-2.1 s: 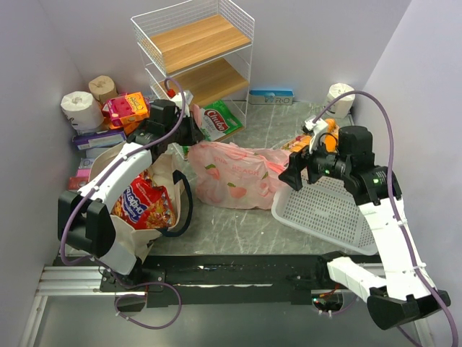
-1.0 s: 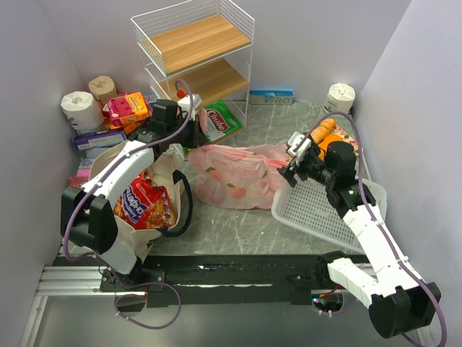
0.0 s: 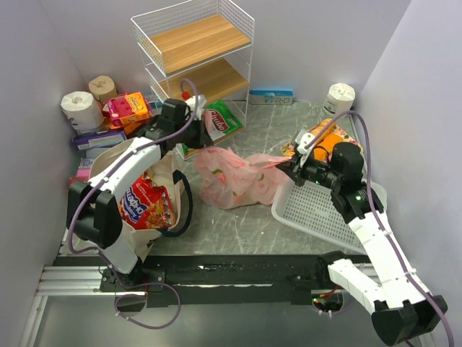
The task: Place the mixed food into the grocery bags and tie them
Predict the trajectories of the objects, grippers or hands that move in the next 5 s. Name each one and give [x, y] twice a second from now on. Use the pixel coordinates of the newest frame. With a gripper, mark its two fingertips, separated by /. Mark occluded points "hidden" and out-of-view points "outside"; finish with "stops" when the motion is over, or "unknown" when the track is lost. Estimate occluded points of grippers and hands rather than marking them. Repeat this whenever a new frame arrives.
robot's left gripper: [214, 144]/[214, 144] [238, 151]/[238, 151] [246, 154]/[246, 154] [246, 153]/[246, 153] [246, 154]/[246, 154] [247, 154]/[247, 154] [247, 154]/[247, 154] [256, 152]/[256, 152] [254, 167]/[254, 167] [252, 166]/[252, 166] [242, 165]/[251, 172]
robot's right gripper: [275, 163]/[275, 163] [257, 160]/[257, 160] [254, 164]/[263, 150] [281, 159]/[302, 143] [274, 158]/[291, 147] [269, 149]/[285, 135] [270, 142]/[271, 140] [264, 138]/[264, 138] [254, 146]/[254, 146] [254, 155]/[254, 155] [247, 149]/[247, 149]

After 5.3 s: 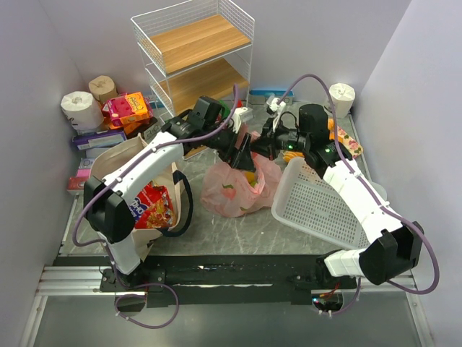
robot's left gripper: [245, 161]/[255, 170] [251, 159]/[256, 163] [256, 163]/[256, 163] [254, 167]/[254, 167] [253, 171]/[253, 171] [255, 169]/[255, 169] [248, 163]/[257, 172] [224, 137]/[243, 153] [249, 137]/[267, 152] [256, 143]/[268, 153] [263, 149]/[263, 149]
robot's right gripper: [247, 147]/[247, 147] [246, 146]/[246, 146] [248, 145]/[249, 144] [257, 127]/[265, 121] [249, 132]/[253, 130] [245, 138]/[246, 136] [242, 140]/[242, 140] stops

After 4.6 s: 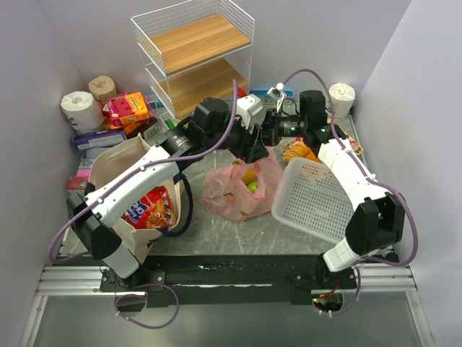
robot's left gripper: [257, 144]/[269, 154] [260, 150]/[260, 150] [248, 143]/[248, 143] [246, 143]/[246, 143] [222, 138]/[240, 144] [233, 144]/[246, 157] [249, 141]/[261, 157] [258, 148]/[269, 164] [259, 152]/[269, 166] [258, 157]/[269, 171] [261, 160]/[261, 161]
robot's right gripper: [245, 141]/[245, 141] [246, 140]/[246, 140] [257, 139]/[257, 139] [254, 150]/[254, 150] [254, 156]/[254, 156] [259, 150]/[259, 150] [260, 149]/[260, 149] [261, 149]/[261, 149] [260, 148]/[260, 148] [260, 147]/[260, 147] [265, 146]/[265, 146]

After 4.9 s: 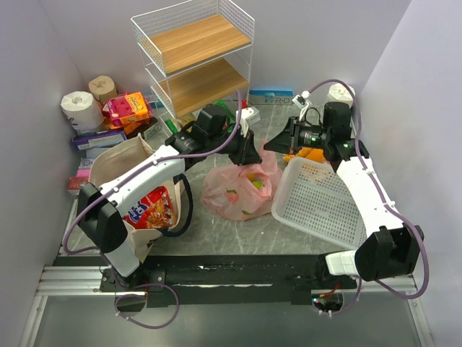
robot's left gripper: [261, 160]/[262, 161] [258, 154]/[258, 154] [249, 159]/[254, 162] [248, 156]/[251, 158] [238, 149]/[251, 156] [245, 160]/[253, 164] [239, 159]/[250, 162] [244, 158]/[252, 160] [251, 164]/[251, 164] [250, 157]/[250, 157] [248, 158]/[248, 158]
robot's right gripper: [264, 146]/[264, 146] [268, 151]/[268, 151] [266, 159]/[266, 159] [268, 157]/[268, 157] [268, 157]/[268, 157] [267, 157]/[267, 157] [267, 155]/[267, 155] [267, 155]/[267, 155] [267, 155]/[267, 155] [259, 164]/[259, 164] [248, 179]/[248, 179]

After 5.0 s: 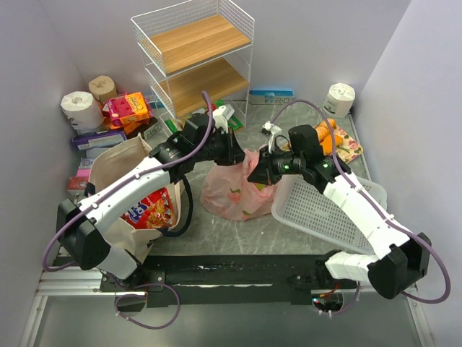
robot's left gripper: [248, 158]/[248, 158] [246, 159]/[246, 159] [242, 157]/[243, 157] [236, 136]/[255, 145] [236, 153]/[254, 163] [242, 162]/[242, 162] [238, 157]/[238, 157] [240, 156]/[240, 156] [239, 157]/[239, 157] [237, 152]/[237, 152] [231, 152]/[231, 152]
robot's right gripper: [248, 179]/[248, 179] [254, 175]/[254, 175] [248, 168]/[248, 168] [247, 167]/[247, 167] [247, 167]/[247, 167] [248, 168]/[255, 165] [262, 159]/[276, 149] [254, 158]/[265, 144] [251, 147]/[251, 147] [259, 152]/[259, 152] [260, 167]/[264, 163]

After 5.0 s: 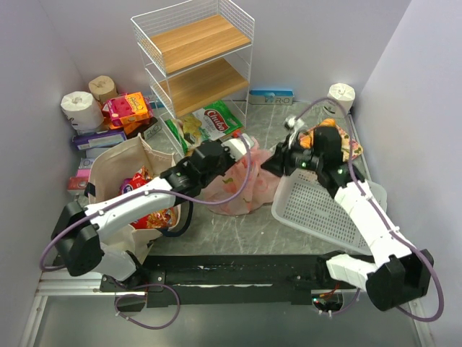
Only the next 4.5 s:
pink plastic grocery bag: [240, 181] [242, 179] [242, 181] [241, 185] [240, 189] stops
robot's left gripper: [230, 151]/[230, 151] [230, 149]/[230, 149] [232, 152]/[232, 152] [232, 152]/[232, 152] [234, 156]/[234, 156] [236, 160]/[236, 160] [237, 162]/[237, 162] [241, 160]/[242, 161] [215, 150]/[235, 165] [230, 162]/[237, 168]
robot's right gripper: [261, 165]/[266, 161] [250, 113]/[252, 112] [235, 141]/[236, 140] [238, 171]/[239, 170] [239, 176]/[240, 175] [235, 172]/[236, 170] [232, 171]/[232, 171] [241, 171]/[241, 171] [244, 175]/[244, 175] [244, 175]/[244, 175]

